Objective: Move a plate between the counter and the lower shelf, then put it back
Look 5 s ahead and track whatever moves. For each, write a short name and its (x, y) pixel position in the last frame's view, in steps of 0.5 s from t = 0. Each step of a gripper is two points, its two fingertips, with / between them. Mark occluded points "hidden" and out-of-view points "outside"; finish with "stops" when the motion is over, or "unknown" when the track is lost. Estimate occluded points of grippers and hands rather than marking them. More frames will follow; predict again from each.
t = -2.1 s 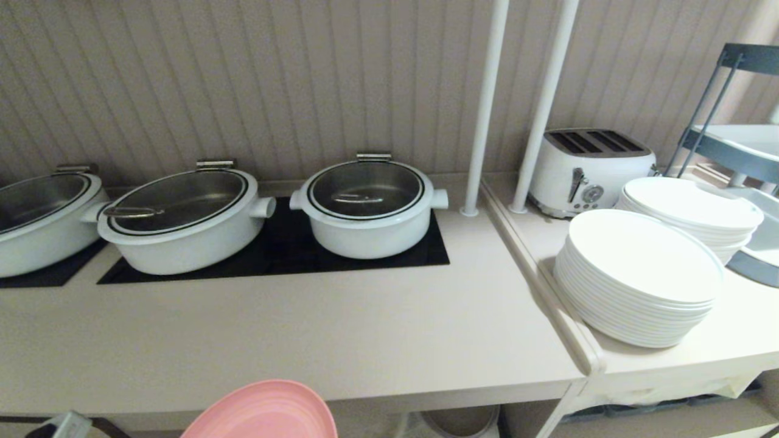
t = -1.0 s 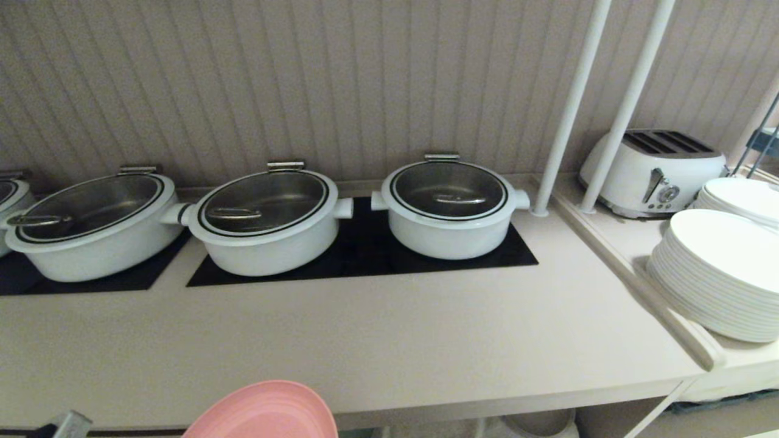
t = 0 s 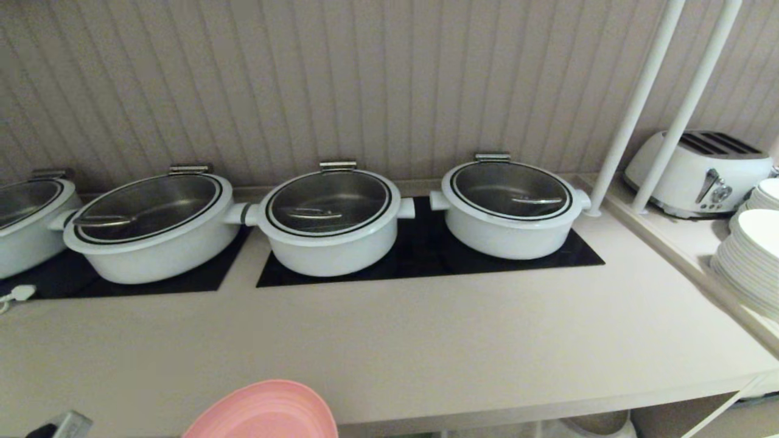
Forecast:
pink plate: (253, 437) (251, 437) (252, 433) (260, 417) (277, 395) (297, 381) (318, 368) (327, 364) (331, 359) stops
robot's left gripper: outside outside outside outside (201, 413)/(203, 412) (226, 392)/(229, 391) (260, 367)/(262, 366) (267, 370)/(269, 369) (273, 362)/(276, 361) (278, 361)/(280, 360) (263, 368)/(296, 353)

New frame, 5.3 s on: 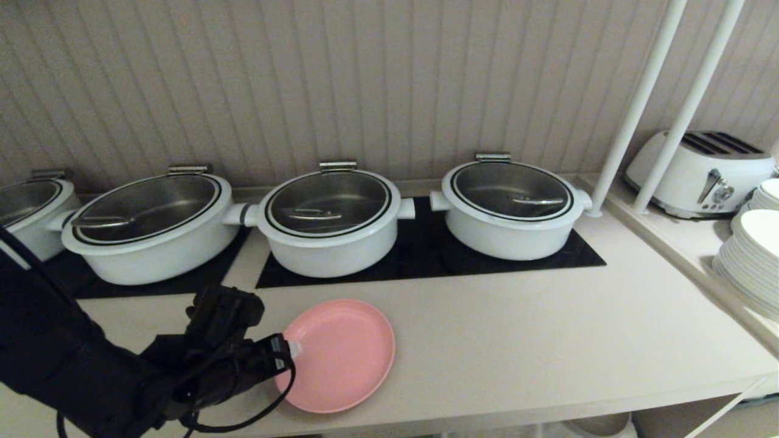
robot's left gripper: (258, 368)/(300, 349) (249, 360)/(300, 336) (237, 355)/(283, 332) (238, 334)/(240, 333) (208, 326)/(210, 325) (151, 340)/(153, 340) (88, 404)/(91, 404) (40, 430)/(43, 430) (30, 431)/(33, 431) outside outside

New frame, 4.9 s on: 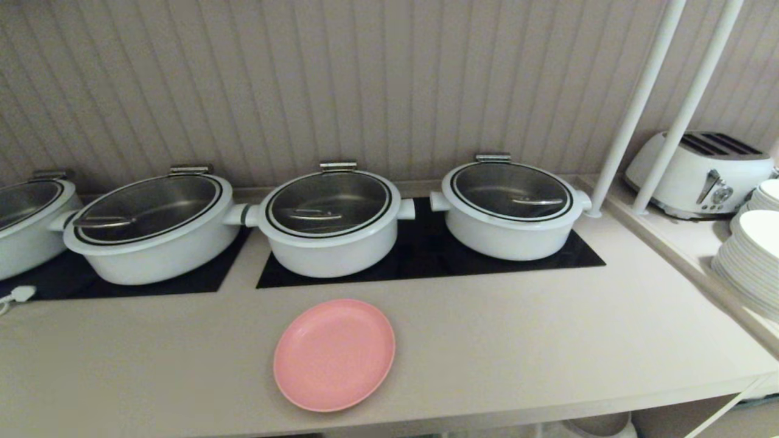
robot's left gripper: outside outside outside outside outside outside outside (46, 396)/(49, 397) (123, 345)/(125, 345) (177, 342)/(179, 342) (225, 353)/(227, 353)

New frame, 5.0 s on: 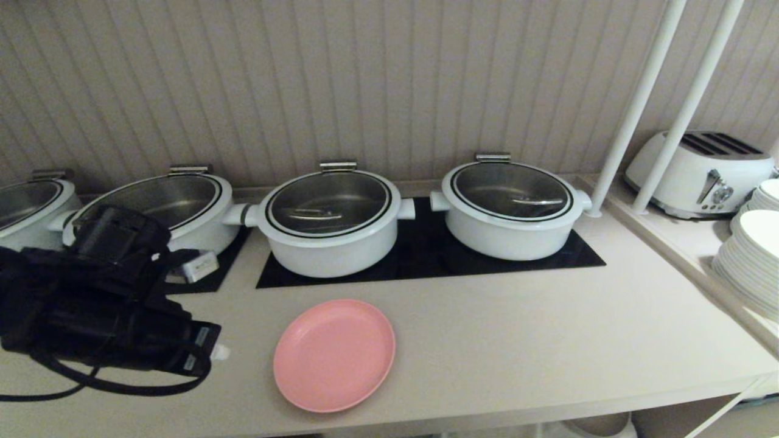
pink plate: (335, 355) (335, 355) (335, 355) (335, 355) (335, 355) (335, 354) (332, 352) (341, 338) (346, 332) (339, 343) (333, 356)
robot's left gripper: (225, 353)/(227, 353) (247, 337)/(280, 338) (261, 336)/(311, 331) (257, 346)/(312, 341) (259, 348)/(315, 342) (264, 347)/(319, 342) (277, 346)/(307, 343) (293, 334)/(298, 333) (292, 332)/(296, 332) (284, 345)/(288, 344) (276, 358)/(279, 358)

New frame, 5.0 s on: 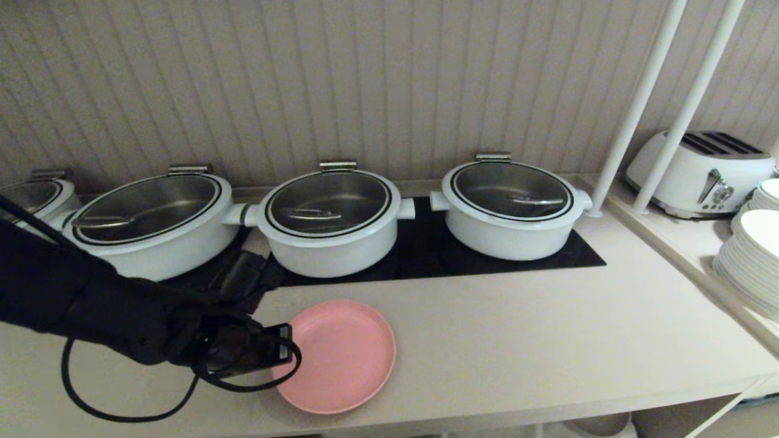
pink plate: (333, 356) (328, 369) (325, 368) (319, 364) (308, 360) (282, 366) (257, 371) (240, 391) (224, 411) stops
robot's left gripper: (276, 358)/(279, 358) (266, 375)/(270, 374) (263, 379)/(266, 377) (259, 377)/(263, 375) (240, 379)/(243, 377) (206, 388)/(210, 386) (172, 401)/(176, 398) outside outside stops

